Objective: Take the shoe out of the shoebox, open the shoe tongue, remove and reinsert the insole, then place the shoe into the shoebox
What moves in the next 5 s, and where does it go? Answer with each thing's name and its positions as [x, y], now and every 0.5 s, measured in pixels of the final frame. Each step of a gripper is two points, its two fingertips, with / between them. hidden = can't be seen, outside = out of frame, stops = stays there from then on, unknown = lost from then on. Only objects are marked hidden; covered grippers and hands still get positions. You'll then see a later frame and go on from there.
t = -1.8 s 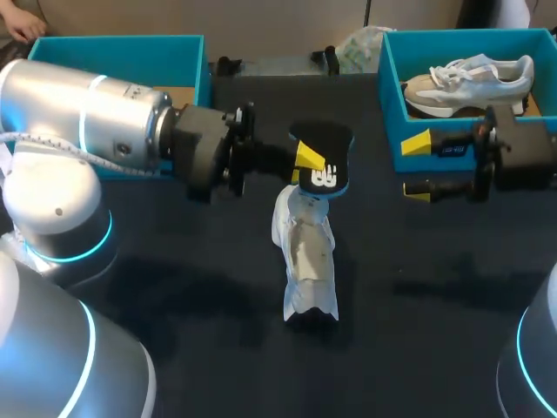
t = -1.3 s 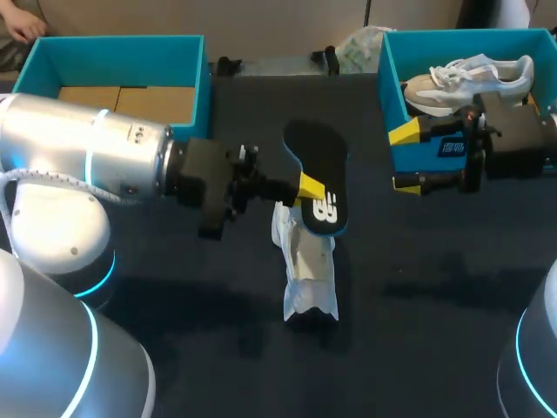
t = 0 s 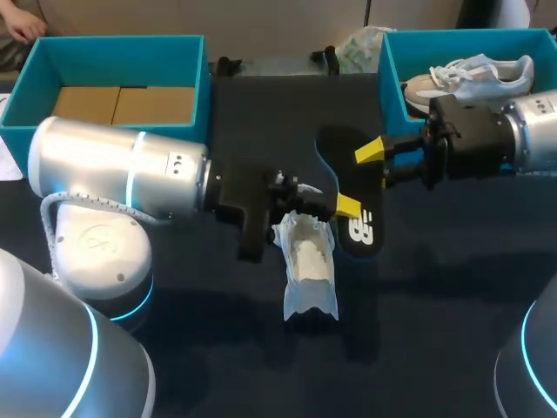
black insole with white logo: [352, 191] [362, 181] [366, 178] [367, 186] [364, 195] [360, 202] [356, 203] [353, 205] [349, 206] stops
robot's left gripper: [360, 212]/[359, 213] [369, 212]/[368, 213] [367, 207]/[358, 217] [341, 189]/[317, 217] [320, 171]/[290, 201] [326, 141]/[286, 177] [339, 140]/[289, 173] [345, 133]/[289, 163] [353, 133]/[295, 155] [367, 130]/[308, 145] [373, 131]/[315, 140]
robot's right gripper: [356, 161]/[358, 178] [357, 168]/[357, 170] [361, 168]/[361, 169] [363, 176]/[363, 178] [357, 189]/[358, 191] [352, 193]/[353, 195] [350, 193]/[350, 195] [347, 198]/[347, 199] [343, 197]/[344, 198] [339, 197]/[339, 199] [338, 195]/[338, 196]

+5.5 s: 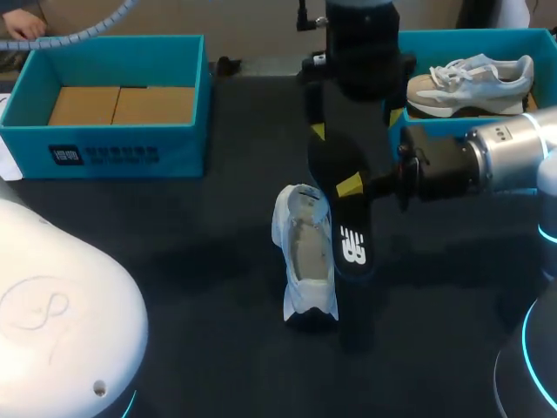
black insole with white logo: [345, 203] [347, 201] [351, 198] [358, 196] [361, 195] [363, 194] [360, 194] [354, 196] [344, 203] [337, 204] [335, 203]
robot's left gripper: [385, 123]/[327, 135] [377, 123]/[317, 139] [350, 119]/[294, 146] [336, 110]/[288, 147] [316, 110]/[278, 150] [303, 111]/[277, 154] [300, 128]/[281, 171] [302, 140]/[291, 182] [319, 147]/[316, 184] [337, 155]/[335, 179] [342, 164]/[341, 184]
robot's right gripper: [338, 195]/[338, 196] [341, 192]/[341, 194] [346, 188]/[346, 190] [352, 186]/[352, 187] [357, 183]/[357, 184] [360, 184]/[360, 186] [359, 182]/[359, 184] [349, 184]/[349, 186] [336, 191]/[336, 192] [328, 194]/[328, 196] [328, 190]/[328, 192]

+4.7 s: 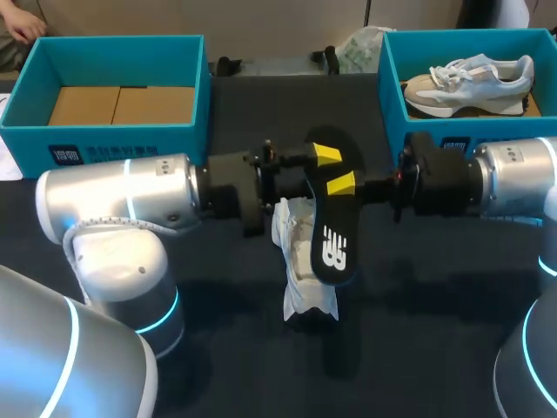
black insole with white logo: [335, 204] [335, 202] [332, 204] [329, 206] [311, 228] [294, 247] [286, 250] [274, 242] [267, 235] [262, 237] [260, 247]
robot's left gripper: [340, 158]/[339, 179] [341, 166]/[340, 184] [340, 176]/[340, 179] [335, 179]/[335, 182] [317, 202]/[317, 205] [299, 220]/[298, 223] [299, 226]/[299, 229] [288, 227]/[288, 231] [283, 232]/[282, 236] [283, 235]/[282, 239] [278, 248]/[278, 251]
robot's right gripper: [328, 192]/[328, 194] [328, 190]/[328, 192] [327, 192]/[327, 194] [350, 181]/[349, 208] [386, 175]/[386, 211] [392, 175]/[400, 210] [389, 180]/[401, 206] [383, 207]/[394, 205] [386, 238]/[385, 211] [380, 248]/[371, 204] [358, 268]/[351, 220]

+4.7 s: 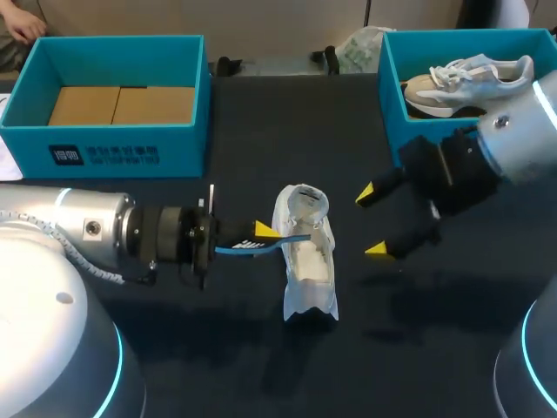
black insole with white logo: [261, 240] [260, 251] [260, 258] [262, 258] [262, 258] [262, 258] [262, 258] [271, 258] [282, 258] [291, 258] [297, 259]
robot's left gripper: [281, 239]/[281, 243] [277, 252]/[277, 256] [280, 257]/[280, 260] [281, 256]/[281, 260] [281, 256]/[281, 260] [281, 256]/[281, 260] [281, 257]/[280, 260] [281, 255]/[281, 258] [295, 250]/[295, 254] [303, 254]/[303, 257] [310, 264]/[310, 268]
robot's right gripper: [369, 255]/[361, 209] [354, 280]/[345, 232] [341, 282]/[332, 236] [344, 278]/[335, 231] [332, 276]/[327, 228] [329, 275]/[324, 227] [335, 271]/[331, 224] stops

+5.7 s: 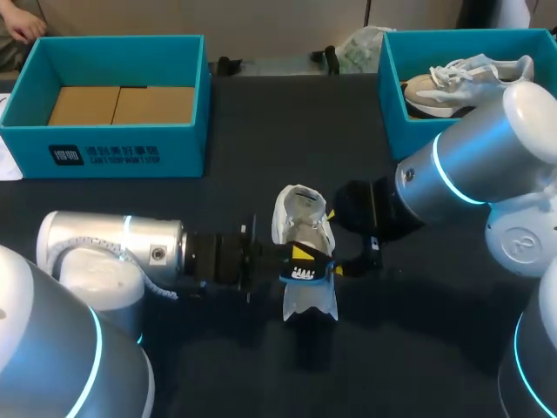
black insole with white logo: [307, 259] [308, 258] [309, 253] [309, 251] [311, 258] [312, 262] [311, 258] [310, 250] stops
robot's left gripper: [312, 261]/[312, 264] [312, 262]/[312, 265] [311, 261]/[311, 263] [311, 257]/[311, 259] [313, 243]/[312, 264] [313, 245]/[311, 270] [306, 260]/[306, 267] [305, 261]/[305, 263] [306, 257]/[306, 259] [310, 251]/[308, 271] [306, 264]/[306, 266]

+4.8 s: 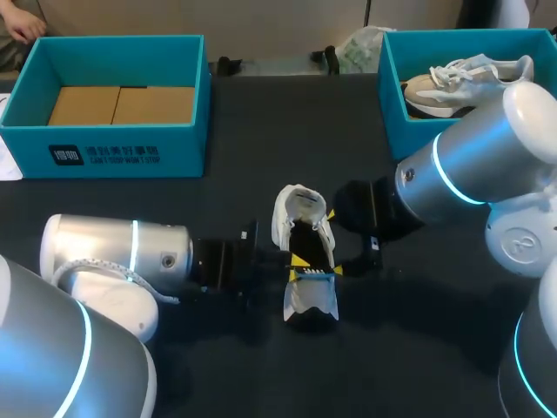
robot's left gripper: [307, 268]/[307, 270] [303, 258]/[303, 260] [315, 250]/[313, 268] [314, 266]/[313, 269] [314, 260]/[313, 263] [315, 252]/[313, 270] [313, 268]/[313, 271] [312, 262]/[312, 268] [314, 247]/[312, 269] [309, 245]/[305, 269] [289, 240]/[283, 264]

